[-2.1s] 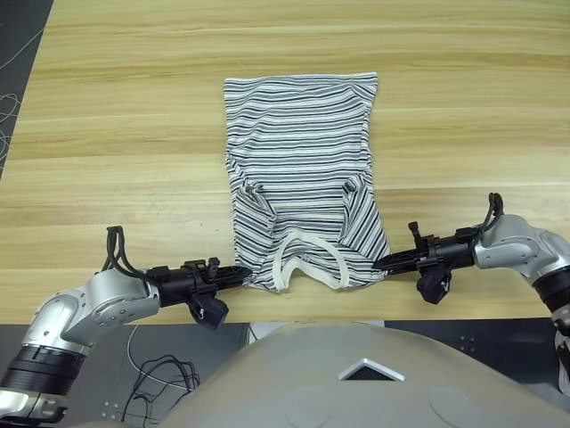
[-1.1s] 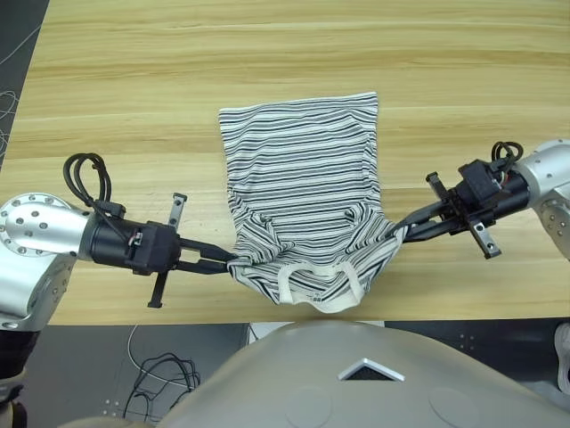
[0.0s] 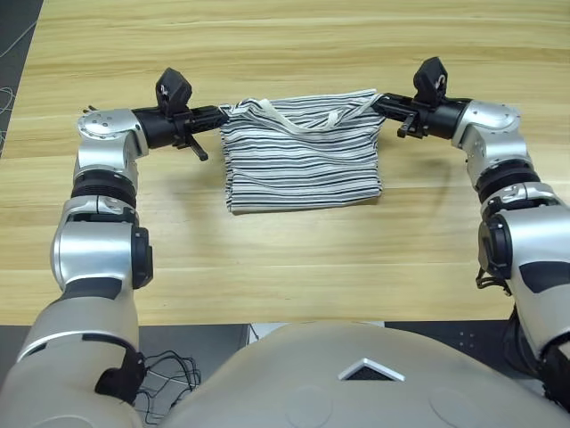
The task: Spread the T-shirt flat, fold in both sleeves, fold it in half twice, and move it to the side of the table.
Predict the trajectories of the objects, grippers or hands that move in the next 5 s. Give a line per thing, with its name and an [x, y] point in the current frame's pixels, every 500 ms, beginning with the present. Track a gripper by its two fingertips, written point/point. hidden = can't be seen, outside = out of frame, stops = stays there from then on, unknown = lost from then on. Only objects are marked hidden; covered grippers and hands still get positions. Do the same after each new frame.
black and white striped T-shirt: [303, 152] [302, 152] [301, 152] [297, 157] [291, 177] [265, 173] [269, 174] [292, 180] [314, 185] [319, 186] [319, 186]
left gripper: [229, 114]/[227, 119] [211, 101]/[221, 110] [243, 85]/[251, 100] [253, 153]/[253, 164] [254, 155]/[251, 160] [222, 124]/[219, 130] [215, 53]/[214, 65] [216, 62]/[216, 74] [217, 70]/[219, 83] [231, 147]/[230, 168] [249, 222]/[246, 250]
right gripper: [372, 104]/[377, 110] [369, 84]/[381, 72] [370, 67]/[381, 51] [352, 135]/[357, 124] [335, 181]/[337, 192] [304, 195]/[304, 215] [267, 136]/[266, 151] [308, 139]/[311, 139] [349, 142]/[356, 127] [382, 174]/[389, 179] [400, 206]/[406, 234]

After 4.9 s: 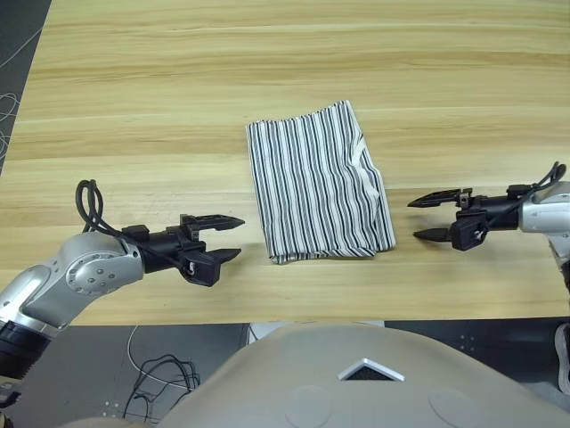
black and white striped T-shirt: [319, 186] [319, 186] [319, 186] [317, 188] [312, 210] [308, 196] [304, 187] [302, 175] [301, 159] [442, 146] [538, 144]
left gripper: [245, 222]/[241, 251] [265, 219]/[265, 247] [281, 224]/[276, 251] [284, 242]/[280, 248] [274, 258]/[271, 267] [244, 229]/[242, 240] [232, 182]/[235, 193] [223, 161]/[229, 173] [214, 144]/[221, 157] [187, 69]/[200, 74] [186, 39]/[203, 40]
right gripper: [407, 205]/[413, 234] [370, 210]/[378, 236] [361, 214]/[371, 238] [361, 234]/[368, 240] [370, 233]/[381, 243] [359, 175]/[368, 189] [350, 138]/[354, 152] [334, 128]/[331, 144] [305, 137]/[303, 153] [434, 138]/[435, 151] [420, 123]/[416, 133]

